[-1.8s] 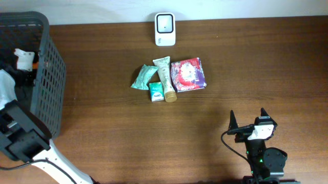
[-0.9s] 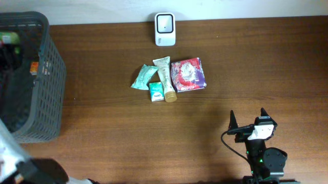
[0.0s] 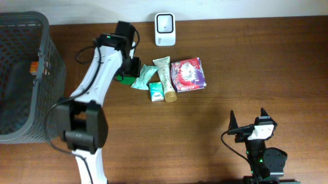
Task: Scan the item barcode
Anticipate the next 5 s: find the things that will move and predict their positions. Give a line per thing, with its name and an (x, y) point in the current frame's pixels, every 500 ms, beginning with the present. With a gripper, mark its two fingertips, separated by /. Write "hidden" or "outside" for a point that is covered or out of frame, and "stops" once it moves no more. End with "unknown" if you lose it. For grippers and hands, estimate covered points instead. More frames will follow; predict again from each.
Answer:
green jar: (127, 75) (126, 82) (126, 82) (128, 83) (126, 82) (127, 83) (127, 83) (127, 83) hidden (127, 83) (127, 83)
orange tissue pack: (35, 68) (35, 68) hidden (35, 68) hidden hidden hidden (155, 53) (157, 81) stops
left gripper: (118, 75)/(136, 75) (118, 62)/(138, 62) outside (1, 42)/(9, 52) (29, 59)/(35, 71) (31, 62)/(35, 74) (92, 54)/(94, 68) (153, 46)/(153, 62) (150, 76)/(166, 76) (131, 75)/(131, 94) (131, 75)/(131, 94)
right gripper: (232, 110)/(262, 108) (232, 110)/(262, 108) (232, 110)/(262, 108) (232, 110)/(262, 108) (232, 110)/(262, 108) (232, 110)/(262, 108) (232, 110)/(262, 108) (232, 110)/(262, 108) (232, 110)/(262, 108) (231, 109)/(261, 106) (228, 91)/(235, 83)

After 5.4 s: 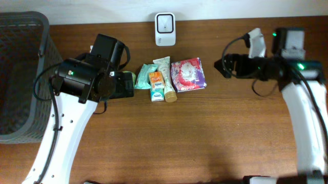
red and purple package: (188, 75) (188, 75) (184, 75) (239, 75) (221, 77) (214, 78) (217, 76) (225, 68) (214, 73) (204, 78) (197, 77)
right gripper: (225, 77)/(215, 64) (195, 78)/(199, 76) (187, 83)/(190, 80) (237, 73)/(241, 72) (193, 82)/(209, 80) (202, 80)/(214, 78) (230, 75)/(233, 73) (225, 75)/(229, 71) (196, 73)/(212, 71) (203, 73)/(215, 71) (208, 77)/(211, 74)

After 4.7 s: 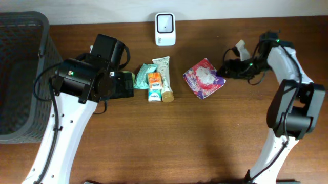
orange tissue pack: (154, 81) (154, 81) (154, 81) (154, 81) (154, 81) (154, 81) (154, 81) (160, 83) stops
red and purple package: (204, 78) (193, 76) (158, 17) (204, 33) (249, 48) (285, 61) stops
white tube with gold cap: (164, 79) (164, 79) (164, 79) (164, 79) (164, 79) (164, 79) (164, 79) (172, 78) (175, 77) (170, 58) (163, 26)
right gripper: (217, 74)/(221, 72) (202, 78)/(204, 75) (168, 24)/(170, 20) (188, 39)/(184, 33) (208, 54)/(198, 46) (213, 68)/(200, 59) (158, 82)/(156, 72) (172, 83)/(179, 75) (176, 83)/(185, 76) (170, 64)/(178, 59) (162, 36)/(170, 32)

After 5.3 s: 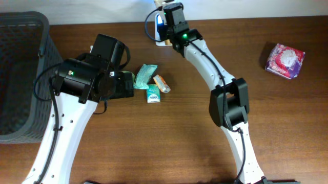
orange tissue pack: (162, 84) (162, 84) (162, 84) (162, 84) (162, 84) (163, 84) (198, 78) (204, 80) (206, 70) hidden hidden
red and purple package: (285, 61) (285, 61) (304, 72) (314, 79) (316, 80) stops
white tube with gold cap: (164, 21) (253, 40) (288, 60) (295, 67) stops
right gripper: (161, 32)/(170, 30) (248, 45)/(258, 46) (281, 61)/(291, 64) (252, 61)/(253, 60) (178, 78)/(170, 73) (160, 90)/(167, 85) (197, 78)/(200, 74) (206, 77)/(210, 74) (208, 67)/(212, 63) (184, 44)/(188, 40) (203, 34)/(211, 32)

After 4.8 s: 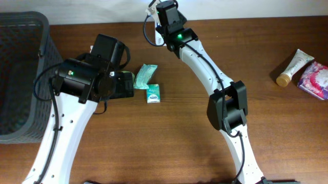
orange tissue pack: hidden (275, 47) (303, 70) stops
teal tissue pack: (153, 94) (153, 94) (153, 94) (153, 94) (153, 94) (153, 94) (150, 92) (165, 88) hidden (170, 26) (268, 51)
right gripper: (160, 29)/(166, 25) (269, 43)/(279, 44) (303, 53)/(315, 66) (264, 53)/(248, 41) (208, 73)/(201, 62) (151, 93)/(154, 83) (152, 93)/(155, 85) (167, 88)/(170, 81) (174, 26)/(177, 19) (169, 30)/(172, 22) (266, 48)/(273, 49)

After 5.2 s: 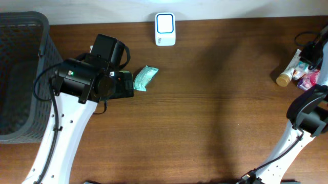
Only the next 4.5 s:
mint green pouch: (145, 78) (145, 78) (145, 78) (145, 78) (145, 79) (183, 68) (198, 71) (199, 79) stops
right gripper: (301, 60)/(311, 68) (311, 59)/(294, 41) (230, 69)/(211, 55) (163, 78)/(143, 69) (153, 83)/(140, 78) (177, 77)/(180, 76) (177, 84)/(191, 81) (171, 83)/(183, 80) (215, 82)/(203, 75) (212, 77)/(204, 71)

